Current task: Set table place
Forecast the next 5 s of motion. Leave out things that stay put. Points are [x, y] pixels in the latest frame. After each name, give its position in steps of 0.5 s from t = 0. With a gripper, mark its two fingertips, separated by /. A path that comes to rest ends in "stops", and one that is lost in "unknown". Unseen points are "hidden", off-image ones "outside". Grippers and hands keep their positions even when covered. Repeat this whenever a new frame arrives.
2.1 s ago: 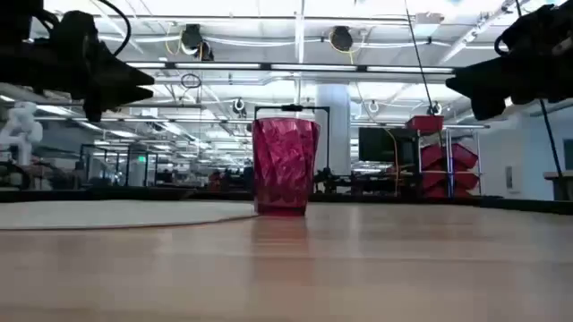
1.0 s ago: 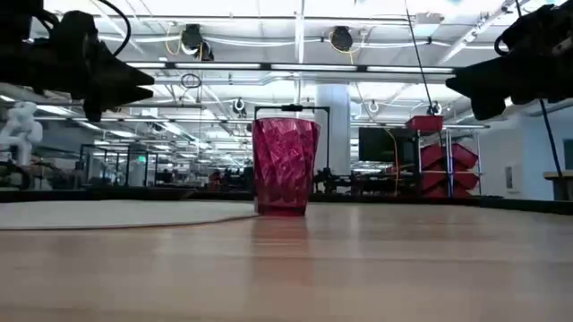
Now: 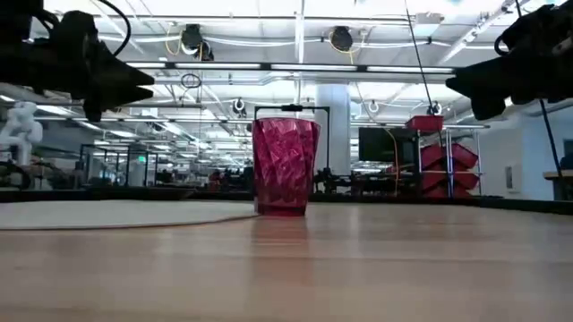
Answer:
left gripper: [154, 80]/[153, 94] [154, 81]/[153, 93] [154, 75]/[153, 86] [154, 61]/[153, 73] [154, 56]/[153, 68] [153, 52]/[152, 64] [153, 51]/[152, 63] [152, 43]/[151, 56] stops
right gripper: [452, 71]/[445, 83] [452, 71]/[445, 83] [451, 61]/[444, 74] [443, 39]/[437, 54] [416, 33]/[412, 47] [389, 26]/[387, 40] [332, 21]/[332, 33] [284, 42]/[286, 56] [280, 94]/[286, 98] [286, 141]/[294, 134] [286, 142]/[292, 138]

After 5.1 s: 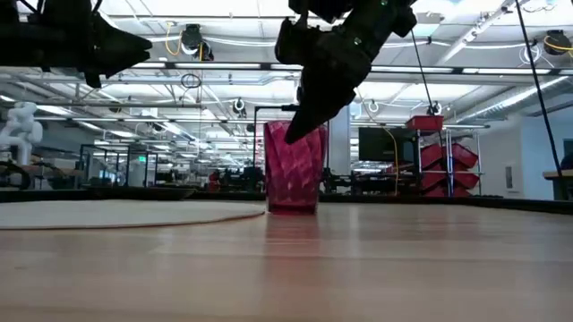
pink translucent cup: [295, 166] [340, 131] [386, 142] [408, 170] [405, 177] stops
left gripper: [152, 44]/[149, 56] [152, 43]/[149, 55] [152, 44]/[149, 57] [152, 47]/[148, 60] [153, 49]/[148, 61] [153, 49]/[148, 61] [153, 49]/[148, 61] [156, 30]/[156, 47] [158, 5]/[167, 30] [165, 0]/[187, 1] [187, 0]/[206, 4]
right gripper: [286, 142]/[292, 139] [331, 103]/[336, 100] [372, 122]/[376, 119] [393, 150]/[397, 148] [387, 158]/[392, 156] [387, 160]/[393, 155] [382, 110]/[392, 113] [428, 59]/[441, 59] [488, 12]/[501, 4] outside outside

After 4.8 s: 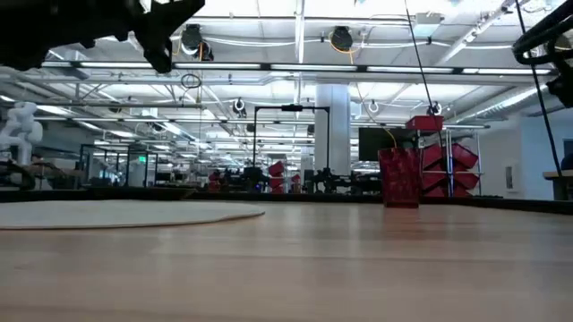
white cloth napkin: hidden hidden hidden [495, 152] [499, 143] [505, 180] [515, 205] [517, 210] [517, 211] [516, 215] [514, 216]
left gripper: [186, 0]/[205, 2] [188, 0]/[207, 8] [224, 15]/[230, 37] [307, 45]/[305, 66] [366, 77]/[356, 90] [443, 77]/[432, 90] [469, 103]/[457, 114] [500, 113]/[491, 122] [521, 101]/[494, 123] [524, 148]/[497, 175] [506, 171]/[480, 189]

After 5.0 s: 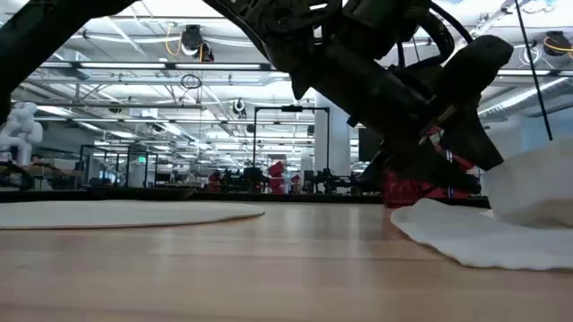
white cloth napkin: [514, 216] [512, 221] [472, 178] [432, 135] [393, 104] [369, 122] [378, 133] [357, 112] [351, 134] [345, 157] [348, 187]
left gripper: [506, 171]/[480, 189] [503, 204]/[494, 218] outside outside outside outside [306, 11]/[298, 13] outside outside outside [294, 61]/[285, 63]

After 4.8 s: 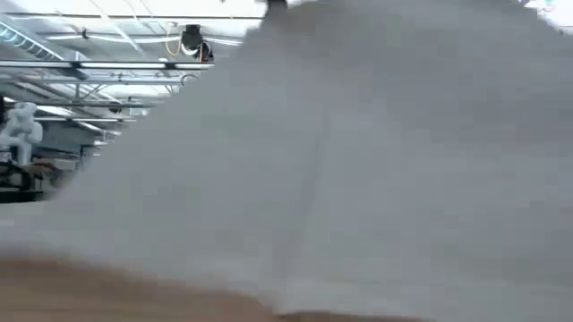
white cloth napkin: [342, 170] [358, 213] [364, 216] [372, 204] [360, 210] [348, 216] [356, 221] [396, 225] [417, 230] [439, 234] [435, 236]
left gripper: [283, 6]/[273, 9] [310, 142]/[303, 144] [312, 173]/[304, 176] [300, 161]/[291, 164] [288, 169]/[276, 171] [275, 177]/[261, 179] [262, 173]/[249, 175] [247, 151]/[242, 154] [259, 162]/[254, 162] [270, 173]/[266, 171] [261, 207]/[256, 204]
right gripper: outside [475, 114]/[480, 115] [477, 132]/[483, 134] [473, 131]/[478, 134] [493, 159]/[501, 161] [513, 187]/[524, 189] [525, 204]/[537, 205] outside outside outside [532, 212]/[545, 218]

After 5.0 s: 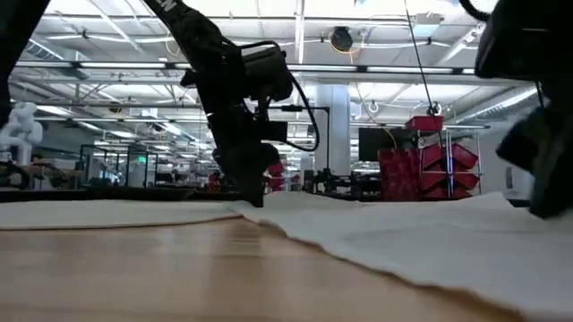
round cream placemat: [107, 214] [91, 214] stops
left gripper: [261, 207]/[256, 204] [252, 191]/[244, 189] [275, 171]/[266, 171] [298, 150]/[287, 153] [310, 140]/[296, 145] [319, 136]/[305, 142] [341, 136]/[327, 144] [369, 137]/[356, 149] [397, 138]/[385, 155] [404, 147]/[390, 161] [405, 157]/[390, 167]
right gripper: [532, 212]/[545, 218] [571, 201]/[571, 206] [534, 198]/[541, 198] [494, 194]/[510, 191] [473, 201]/[492, 197] [465, 201]/[489, 194] [451, 188]/[474, 181] [423, 168]/[443, 163] [395, 147]/[412, 146] [392, 145]/[406, 143] [396, 147]/[406, 143]

